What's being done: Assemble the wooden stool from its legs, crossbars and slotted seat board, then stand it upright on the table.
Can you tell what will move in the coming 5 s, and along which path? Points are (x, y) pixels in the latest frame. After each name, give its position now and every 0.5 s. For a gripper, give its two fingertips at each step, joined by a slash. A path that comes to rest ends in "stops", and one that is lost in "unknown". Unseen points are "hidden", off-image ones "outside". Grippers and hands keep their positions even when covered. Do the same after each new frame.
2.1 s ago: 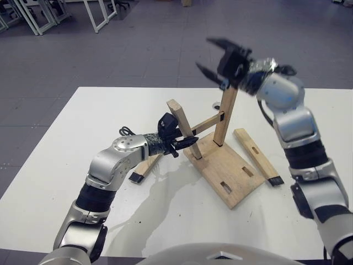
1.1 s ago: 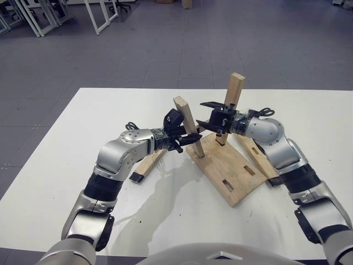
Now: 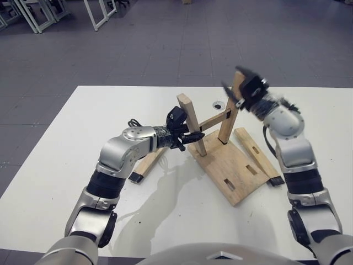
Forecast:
slotted wooden seat board: (228, 166) (228, 166) (228, 166) (225, 166) (220, 168) stops
wooden stool leg: (192, 125) (192, 125) (192, 124) (192, 121) (192, 116) stops
wooden stool leg: (233, 107) (234, 107) (234, 107) (237, 109) (241, 113) stops
wooden crossbar with black ends: hidden hidden (121, 153) (121, 153) (121, 153) (121, 153) (141, 123) (167, 84) (192, 45) (201, 67) (196, 67)
left gripper: (197, 126)/(205, 134) (192, 136)/(202, 145) (186, 146)/(199, 156) (162, 145)/(178, 154) (124, 137)/(144, 143) (109, 157)/(126, 159) (127, 135)/(140, 139) (150, 102)/(162, 108) (174, 68)/(184, 77) (184, 81)/(192, 91) (178, 84)/(186, 95)
right gripper: (222, 82)/(236, 67) (231, 112)/(241, 98) (241, 143)/(246, 129) (247, 148)/(253, 137) (251, 137)/(262, 128) (254, 134)/(267, 126) (245, 110)/(256, 105) (232, 80)/(242, 79) (219, 51)/(227, 52) (203, 26)/(224, 25) (206, 36)/(216, 30)

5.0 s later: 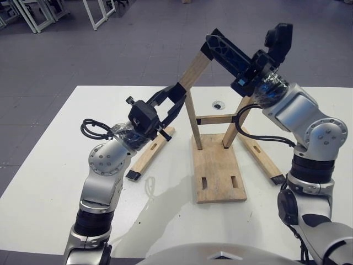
wooden crossbar with black ends: (196, 67) (197, 69) (231, 98) (265, 127) (273, 131) (277, 132) (284, 132) (287, 131) (290, 130) stops
wooden stool leg: (260, 156) (260, 156) (261, 154) (262, 153) (263, 152) (269, 152) (280, 150) (282, 150) stops
left gripper: (178, 84)/(186, 95) (174, 83)/(189, 99) (166, 100)/(181, 113) (159, 116)/(174, 128) (157, 121)/(172, 131) (157, 121)/(172, 131) (157, 121)/(172, 131) (157, 121)/(172, 131) (156, 123)/(170, 133) (155, 125)/(169, 135) (154, 128)/(168, 137)
right gripper: (206, 36)/(216, 30) (210, 39)/(220, 34) (239, 76)/(248, 70) (269, 113)/(276, 107) (278, 118)/(286, 112) (280, 119)/(287, 113) (285, 121)/(293, 116) (285, 122)/(297, 120) (286, 91)/(302, 90) (281, 79)/(296, 77) (278, 102)/(294, 100)

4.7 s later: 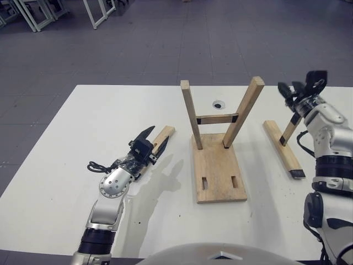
wooden crossbar with black ends: (290, 129) (290, 129) (290, 129) (288, 128) (310, 66) (297, 25) (249, 22) (218, 35) (218, 42) (216, 93) (215, 133)
wooden stool leg: (283, 150) (283, 150) (283, 150) (282, 148) (284, 82) (255, 44) (205, 52) (169, 70) (172, 82) (173, 116) (178, 144)
left gripper: (155, 126)/(169, 135) (153, 129)/(167, 138) (151, 133)/(165, 142) (151, 134)/(164, 143) (148, 109)/(155, 110) (163, 85)/(167, 82) (189, 75)/(197, 71) (207, 78)/(216, 77) (208, 98)/(214, 99) (195, 126)/(203, 135) (190, 150)/(198, 163)
right gripper: (278, 83)/(292, 81) (279, 114)/(294, 113) (279, 146)/(296, 145) (280, 158)/(296, 158) (284, 110)/(295, 112) (267, 87)/(277, 87) (236, 102)/(247, 97) (217, 121)/(228, 114) (220, 127)/(228, 117) (227, 160)/(232, 147) (232, 184)/(233, 167)

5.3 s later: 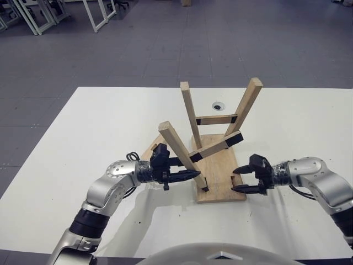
slotted wooden seat board: (218, 168) (218, 168) (218, 166) (217, 159) (214, 155) (214, 155) (212, 155) stops
wooden stool leg: (192, 115) (191, 116) (194, 114) (189, 109) (188, 105) stops
wooden stool leg: (242, 113) (240, 113) (242, 111) (236, 105) stops
wooden crossbar with black ends: (217, 120) (216, 120) (218, 118) (212, 112) (211, 109) stops
wooden crossbar with black ends: (216, 147) (223, 153) (233, 164) (234, 158) (229, 152) (229, 152) (225, 153) (221, 154) (218, 154) stops
wooden stool leg: (185, 156) (189, 157) (198, 163) (201, 159) (197, 152) (196, 152) (192, 151) (188, 151) (185, 150) stops
wooden stool leg: (151, 153) (151, 153) (151, 153) (151, 153) (151, 153) (150, 146) (143, 106) (135, 67) (152, 37) (243, 44) (251, 52)
left gripper: (193, 161)/(201, 173) (195, 161)/(204, 175) (203, 164)/(210, 180) (206, 161)/(211, 174) (193, 154)/(198, 169) (155, 145)/(165, 160) (140, 123)/(151, 132) (124, 100)/(137, 104) (125, 84)/(139, 87) (181, 94)/(192, 105) (184, 92)/(194, 107)
right gripper: (231, 189)/(232, 172) (231, 190)/(232, 173) (231, 192)/(233, 175) (246, 188)/(252, 175) (244, 185)/(250, 172) (243, 177)/(249, 164) (255, 148)/(257, 137) (266, 119)/(264, 109) (264, 93)/(258, 87) (216, 79)/(208, 85) (212, 70)/(199, 68)

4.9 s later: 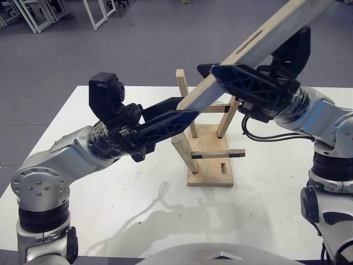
slotted wooden seat board: (210, 155) (210, 155) (210, 155) (210, 158) (212, 149) (211, 143) (210, 141) (210, 139) (211, 136) (211, 137) (208, 138)
wooden stool leg: (187, 104) (187, 104) (187, 104) (192, 105) (203, 96) (206, 90) (206, 89) (205, 86) (208, 83) (209, 85) (191, 91)
wooden stool leg: (234, 103) (234, 103) (234, 103) (239, 107) (247, 103) (249, 99) (248, 99) (247, 96) (249, 93) (251, 95) (240, 93)
wooden crossbar with black ends: (210, 109) (210, 109) (210, 109) (215, 111) (224, 104) (226, 99) (225, 98) (224, 95) (226, 93) (230, 96) (233, 104)
wooden crossbar with black ends: (218, 154) (218, 154) (218, 154) (217, 156) (215, 144) (210, 134) (207, 133) (203, 132) (201, 128) (199, 125) (187, 119)
wooden stool leg: (185, 150) (185, 150) (185, 150) (184, 150) (186, 134) (184, 124) (181, 121) (179, 118) (178, 113) (180, 113) (176, 120)
wooden stool leg: (251, 51) (250, 56) (254, 107) (257, 146) (249, 145) (240, 139) (236, 137) (231, 136) (227, 133) (228, 130) (237, 125)
left gripper: (186, 98)/(199, 111) (173, 68)/(174, 90) (156, 92)/(162, 103) (145, 109)/(156, 113) (141, 66)/(154, 72) (199, 89)/(211, 107) (218, 110)/(227, 130) (210, 110)/(220, 129) (184, 80)/(202, 99) (149, 30)/(180, 50) outside
right gripper: (212, 68)/(197, 67) (214, 74)/(203, 72) (223, 125)/(221, 117) (229, 165)/(232, 151) (224, 160)/(233, 146) (217, 152)/(230, 140) (214, 150)/(227, 138) (211, 148)/(224, 137) (209, 146)/(223, 136) (210, 145)/(222, 133) (203, 130)/(217, 114)

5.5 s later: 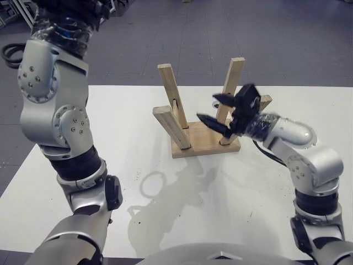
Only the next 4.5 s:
slotted wooden seat board: (205, 139) (205, 139) (205, 139) (205, 139) (205, 139) (208, 149) (216, 177) (218, 178) (218, 174) (218, 174)
wooden stool leg: (174, 97) (174, 97) (174, 97) (174, 96) (175, 96) (178, 103) (182, 130) (184, 148) stops
wooden stool leg: (229, 92) (229, 92) (229, 92) (230, 92) (231, 92) (235, 102) (238, 128) (233, 147) (232, 150) (232, 150)
wooden crossbar with black ends: (235, 111) (235, 111) (235, 111) (235, 111) (235, 111) (238, 118) (245, 134) (239, 140) (236, 139) (236, 139)
wooden crossbar with black ends: (176, 112) (176, 112) (176, 112) (176, 112) (176, 111) (177, 117) (178, 134) hidden hidden hidden
wooden stool leg: (173, 128) (173, 128) (173, 128) (173, 127) (172, 127) (171, 129) (174, 139) (178, 131) (179, 128) (179, 128)
wooden stool leg: (246, 120) (246, 120) (246, 120) (246, 121) (246, 122) (250, 128) (260, 135) (249, 128) (244, 125) (244, 125)
left gripper: outside outside outside (136, 69)/(144, 81) (160, 100)/(167, 112) (167, 115)/(174, 126) (165, 125)/(171, 134) (167, 122)/(169, 130) (147, 118)/(149, 123) (155, 167)/(158, 187)
right gripper: (196, 114)/(212, 96) (222, 88)/(236, 75) (248, 63)/(259, 54) (266, 52)/(275, 46) (253, 100)/(261, 91) (249, 124)/(257, 114) (257, 129)/(264, 121) (246, 122)/(251, 126) (279, 109)/(274, 116) (276, 164)/(275, 154)

